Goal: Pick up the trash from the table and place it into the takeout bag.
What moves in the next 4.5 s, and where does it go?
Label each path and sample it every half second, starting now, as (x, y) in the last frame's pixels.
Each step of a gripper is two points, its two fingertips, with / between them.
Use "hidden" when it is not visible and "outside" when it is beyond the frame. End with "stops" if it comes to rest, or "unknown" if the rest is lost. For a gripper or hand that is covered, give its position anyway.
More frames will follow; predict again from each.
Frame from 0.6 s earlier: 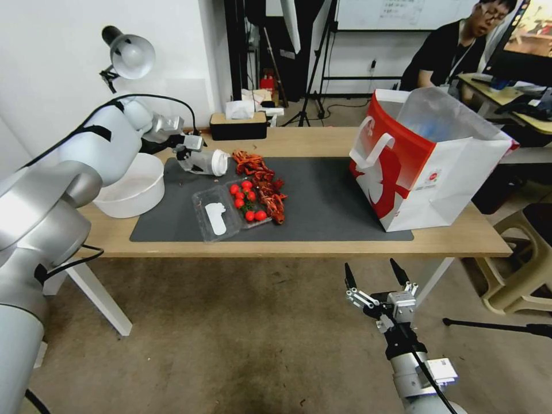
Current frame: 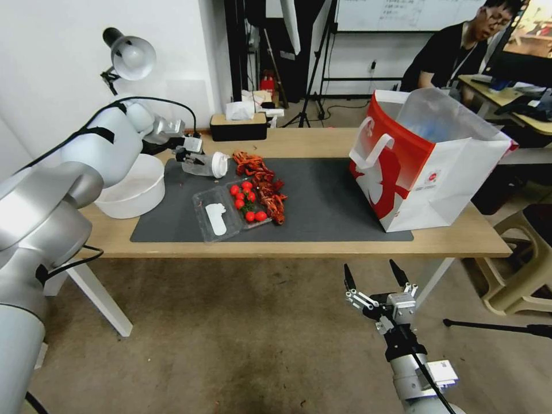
clear plastic cup with white lid: (205, 165) (232, 129) (260, 93) (414, 67) (461, 74) hidden hidden hidden hidden hidden
robot's left gripper: (203, 157)/(202, 163) (204, 155)/(204, 155) (272, 87)/(272, 87) (431, 50)/(432, 50) (447, 80)/(449, 83) (422, 64)/(439, 84) (316, 71)/(352, 91) (206, 127)/(245, 137) (163, 186)/(204, 193) (122, 247)/(167, 245)
robot's right gripper: (391, 260)/(347, 264) (389, 261)/(345, 265) (389, 259)/(346, 263) (393, 260)/(349, 263) (394, 258)/(350, 262) (391, 258)/(347, 262) (393, 259)/(349, 263) (391, 258)/(347, 261) (404, 260)/(356, 262) (403, 254)/(359, 257)

